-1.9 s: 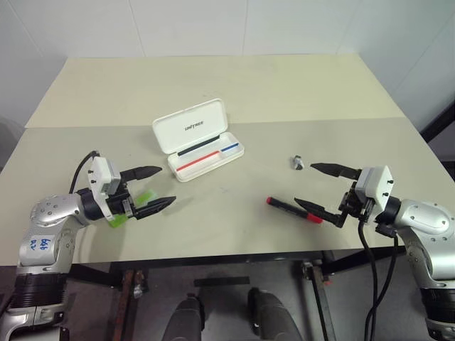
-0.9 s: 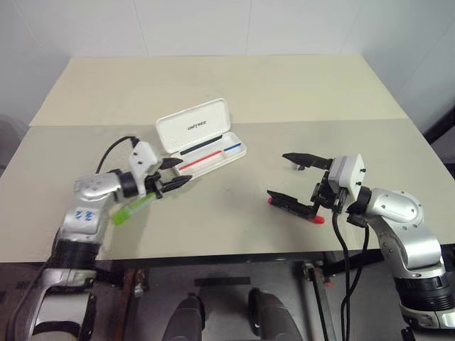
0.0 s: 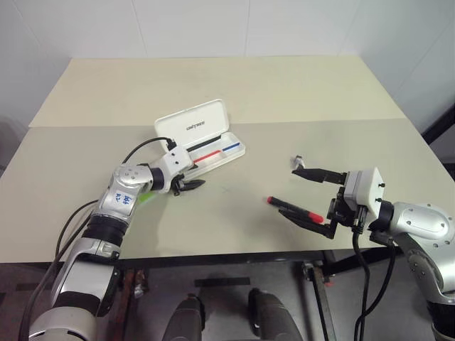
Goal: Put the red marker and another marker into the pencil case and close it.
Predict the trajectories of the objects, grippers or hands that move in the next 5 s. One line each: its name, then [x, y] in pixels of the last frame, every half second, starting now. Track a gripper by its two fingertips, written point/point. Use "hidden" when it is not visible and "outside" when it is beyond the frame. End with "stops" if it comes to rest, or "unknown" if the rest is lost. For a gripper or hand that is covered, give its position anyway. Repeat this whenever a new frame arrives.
white pencil case: [200, 141] [202, 139] [223, 163] [217, 173] [219, 176] [218, 179] [214, 180] stops
red and black marker: [294, 210] [294, 210] [294, 210] [294, 210] [294, 210] [294, 210] [294, 210] [294, 210] [298, 209] [284, 194] [245, 187]
left gripper: [198, 166]/[205, 181] [200, 170]/[204, 175] [210, 198]/[211, 202] [203, 205]/[204, 213] [207, 207]/[207, 227] [213, 209]/[209, 240] [204, 189]/[203, 228] [173, 189]/[177, 225] [163, 189]/[168, 224] [156, 189]/[163, 222] [155, 191]/[162, 224]
right gripper: [291, 172]/[278, 210] [297, 163]/[279, 200] [296, 160]/[279, 198] [292, 161]/[275, 198] [290, 161]/[274, 197] [289, 161]/[273, 197] [304, 185]/[289, 212] [302, 200]/[292, 220] [301, 204]/[296, 217] [287, 190]/[284, 200] [248, 183]/[247, 192]

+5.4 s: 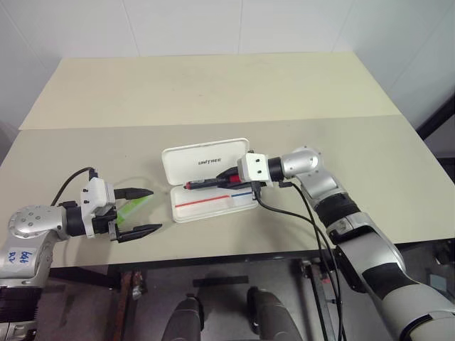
red and black marker: [214, 183] [215, 187] [216, 189] stops
green highlighter: [132, 208] [132, 208] [132, 208] [132, 208] [133, 208] [136, 205] [151, 201] [193, 197] [205, 204] [209, 207] [208, 206]
left gripper: [154, 193]/[162, 225] [154, 193]/[163, 226] [142, 195]/[154, 225] [123, 199]/[140, 224] [125, 201]/[141, 221] [129, 202]/[140, 213] [147, 197]/[154, 209] [188, 192]/[193, 206] [203, 191]/[204, 212] [207, 188]/[209, 218] [207, 178]/[210, 213]
right gripper: [216, 177]/[217, 186] [209, 171]/[212, 197] [228, 168]/[229, 207] [269, 173]/[265, 211] [275, 174]/[272, 213] [273, 171]/[268, 211] [272, 172]/[266, 211] [274, 177]/[266, 215] [283, 175]/[270, 213] [285, 172]/[270, 208] [312, 160]/[286, 179]

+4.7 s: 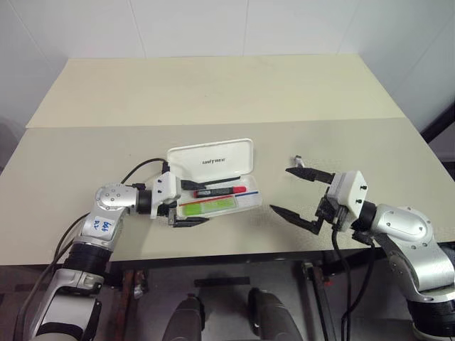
small black and white eraser: [298, 163] [298, 163] [297, 163] [288, 160] [266, 158] [243, 186] [240, 199] [243, 199] [247, 201] stops
left gripper: [206, 187]/[210, 220] [207, 172]/[210, 209] [188, 159]/[194, 197] [185, 158]/[193, 195] [184, 159]/[192, 196] [184, 169]/[191, 204] [183, 173]/[189, 209] [182, 173]/[189, 208] [178, 175]/[186, 209] [163, 179]/[166, 193] [158, 173]/[159, 176]
right gripper: [285, 170]/[269, 205] [330, 153]/[296, 161] [306, 158]/[284, 162] [292, 151]/[283, 157] [261, 151]/[257, 157] [234, 180]/[232, 190] [229, 196]/[230, 206] [233, 186]/[235, 206] [248, 165]/[246, 199] [292, 160]/[285, 194] [297, 156]/[288, 192]

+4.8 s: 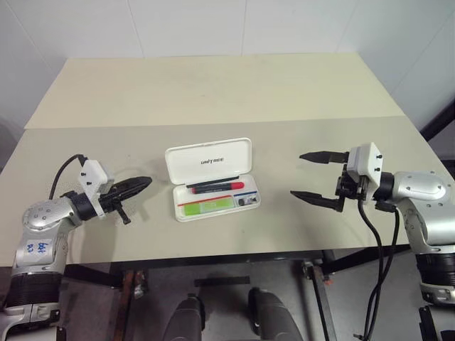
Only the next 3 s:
white pencil case: [213, 180] [213, 180] [216, 183] [220, 192] [222, 197] stops
left gripper: [151, 178]/[152, 181] [168, 166]/[169, 169] [177, 166]/[178, 169] [192, 181]/[193, 184] [209, 189]/[209, 192] [213, 181]/[215, 192] [185, 170]/[193, 198]
right gripper: [299, 156]/[290, 192] [295, 156]/[285, 192] [293, 157]/[282, 192] [293, 153]/[279, 188] [293, 147]/[275, 183] [292, 146]/[273, 182] [296, 156]/[279, 189]

